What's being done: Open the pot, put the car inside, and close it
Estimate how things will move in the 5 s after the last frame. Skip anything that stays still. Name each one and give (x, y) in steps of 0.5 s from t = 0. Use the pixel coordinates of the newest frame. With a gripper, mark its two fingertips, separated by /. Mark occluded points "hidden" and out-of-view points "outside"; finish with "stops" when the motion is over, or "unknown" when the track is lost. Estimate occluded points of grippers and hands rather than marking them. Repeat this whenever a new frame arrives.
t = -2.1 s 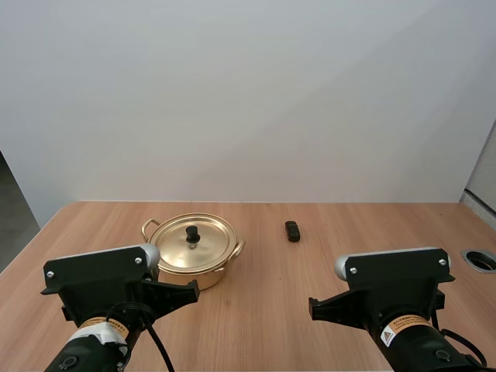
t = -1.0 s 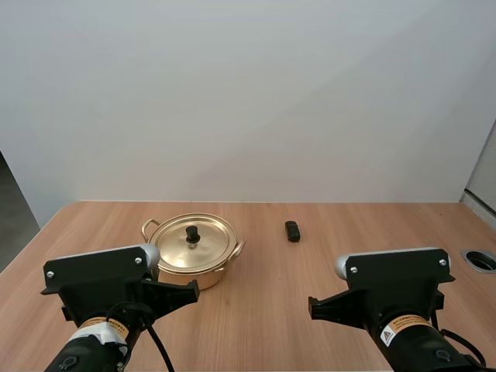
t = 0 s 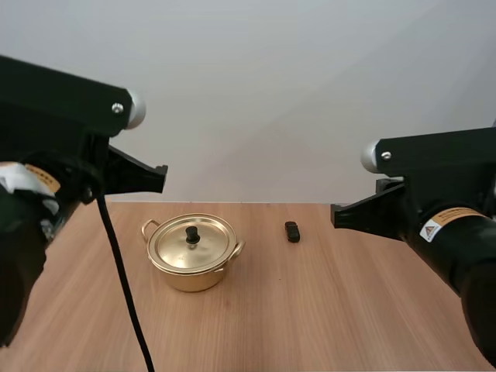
gold pot lid with black knob: (192, 243) (192, 243) (192, 243) (192, 243) (187, 240) (187, 150) (157, 57) (152, 57) (155, 60) (158, 63) (159, 65)
small black toy car: (292, 231) (292, 231) (292, 231) (292, 231) (292, 231) (292, 231) (292, 231) (292, 231) (292, 231) (280, 215) (236, 197)
robot's left gripper: (101, 130)/(101, 130) (158, 166)/(166, 170) (163, 213)/(192, 224) (177, 223)/(205, 231) (186, 228)/(197, 233) (185, 119)/(199, 123) (141, 42)/(162, 46) (138, 42)/(159, 45) (140, 46)/(162, 49) (143, 49)/(164, 52) (144, 52)/(164, 55)
robot's right gripper: (389, 182)/(389, 182) (357, 209)/(357, 209) (356, 211)/(356, 211) (356, 212)/(356, 212) (358, 212)/(358, 212) (324, 180)/(335, 176) (291, 161)/(318, 155) (288, 218)/(310, 213) (283, 229)/(305, 224) (287, 232)/(300, 229) (221, 186)/(234, 182)

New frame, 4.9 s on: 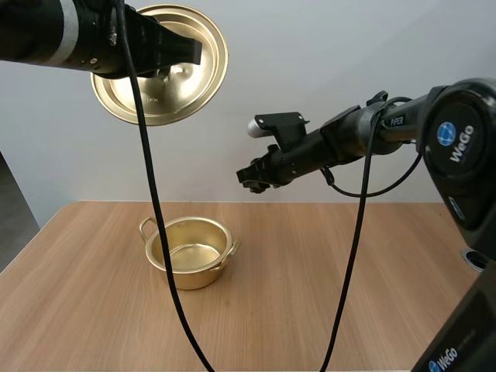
gold pot lid with black knob: (160, 65) (158, 68) (162, 100) (174, 188) (185, 227) (187, 237) (188, 242) stops
small black toy car: (255, 183) (180, 244) (188, 258) (197, 256) (197, 257) hidden hidden hidden hidden hidden hidden
robot's left gripper: (144, 52)/(164, 55) (144, 52)/(164, 55) (148, 78)/(167, 80) (172, 192)/(186, 195) (183, 223)/(194, 227) (183, 230)/(194, 233) (186, 234)/(197, 238) (175, 180)/(207, 190) (189, 164)/(229, 176) (167, 189)/(216, 208) (132, 242)/(181, 252)
robot's right gripper: (247, 185)/(260, 182) (184, 249)/(195, 240) (214, 212)/(215, 212) (298, 163)/(298, 163) (335, 164)/(335, 164) (335, 162)/(335, 162) (335, 162)/(335, 162) (336, 165)/(336, 165) (324, 156)/(324, 156) (339, 166)/(339, 166) (335, 180)/(335, 180)

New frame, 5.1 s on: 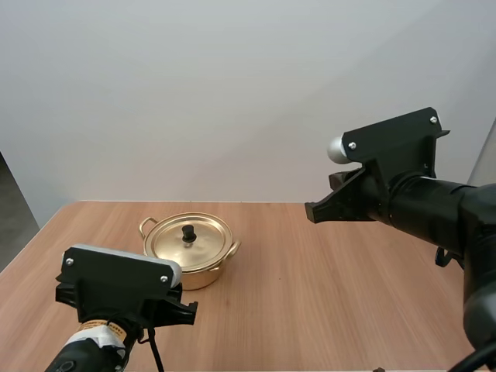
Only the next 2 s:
robot's left gripper: (131, 256)/(179, 266) (95, 282)/(142, 280) (120, 281)/(121, 280) (121, 280)/(121, 280) (124, 252)/(125, 252)
robot's right gripper: (336, 181)/(336, 181) (345, 236)/(345, 236) (327, 269)/(327, 269) (362, 243)/(362, 243) (349, 275)/(349, 275)

